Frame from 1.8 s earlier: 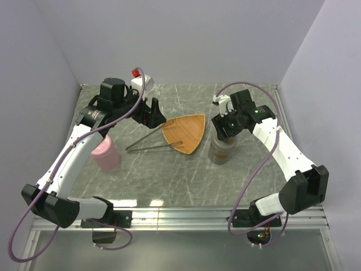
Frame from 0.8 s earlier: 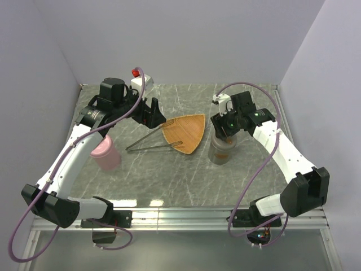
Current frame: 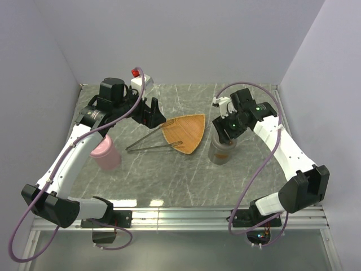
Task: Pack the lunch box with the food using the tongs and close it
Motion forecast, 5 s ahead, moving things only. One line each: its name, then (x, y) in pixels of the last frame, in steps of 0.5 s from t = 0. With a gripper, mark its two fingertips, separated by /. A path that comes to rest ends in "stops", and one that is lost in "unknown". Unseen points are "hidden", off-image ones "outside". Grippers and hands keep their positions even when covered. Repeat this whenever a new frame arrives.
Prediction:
grey lidded container: (222, 147) (222, 147) (222, 147) (222, 147) (222, 147) (219, 150) (213, 155) (204, 163) (200, 165) stops
pink lidded container: (105, 152) (105, 152) (105, 152) (105, 152) (105, 152) (105, 152) (105, 152) (105, 152) (105, 152) (109, 155) (121, 163)
robot's left gripper: (151, 110)/(166, 119) (151, 110)/(166, 119) (151, 110)/(165, 119) (150, 110)/(165, 119) (148, 109)/(163, 118) (148, 110)/(162, 118) (147, 110)/(162, 117) (140, 113)/(154, 119) (89, 129)/(101, 130) (86, 141)/(94, 142) (107, 151)/(111, 152)
robot's right gripper: (220, 142)/(230, 135) (219, 139)/(228, 132) (218, 140)/(227, 133) (218, 141)/(227, 134) (224, 126)/(233, 121) (228, 137)/(235, 134) (221, 147)/(226, 145) (209, 161)/(214, 158) stops

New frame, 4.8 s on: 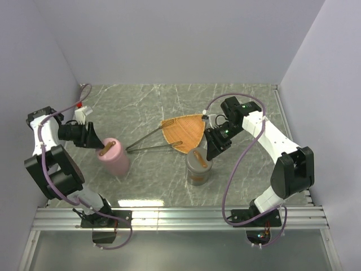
pink lidded container: (113, 158) (135, 173) (141, 174) (145, 174) (154, 173) (166, 170) (171, 167) stops
robot's left gripper: (99, 146)/(105, 147) (125, 161)/(128, 162) (135, 151)/(140, 157) (116, 145)/(120, 157) (133, 158)/(134, 172) (151, 152)/(154, 166) (146, 139)/(150, 153) (163, 144)/(166, 160) (162, 144)/(166, 160) (169, 153)/(170, 166) (170, 153)/(172, 166)
robot's right gripper: (207, 159)/(212, 156) (207, 159)/(212, 156) (208, 151)/(215, 147) (222, 157)/(228, 145) (222, 166)/(225, 153) (215, 166)/(218, 154) (219, 152)/(224, 139) (200, 154)/(204, 142) (193, 158)/(197, 147) stops

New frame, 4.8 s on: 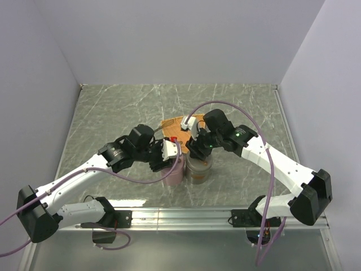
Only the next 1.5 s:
robot's left gripper: (170, 154)/(172, 166) (168, 151)/(171, 165) (156, 127)/(165, 144) (132, 110)/(147, 113)
robot's right gripper: (191, 156)/(195, 146) (194, 157)/(199, 146) (199, 146)/(205, 134) (226, 125)/(240, 119)

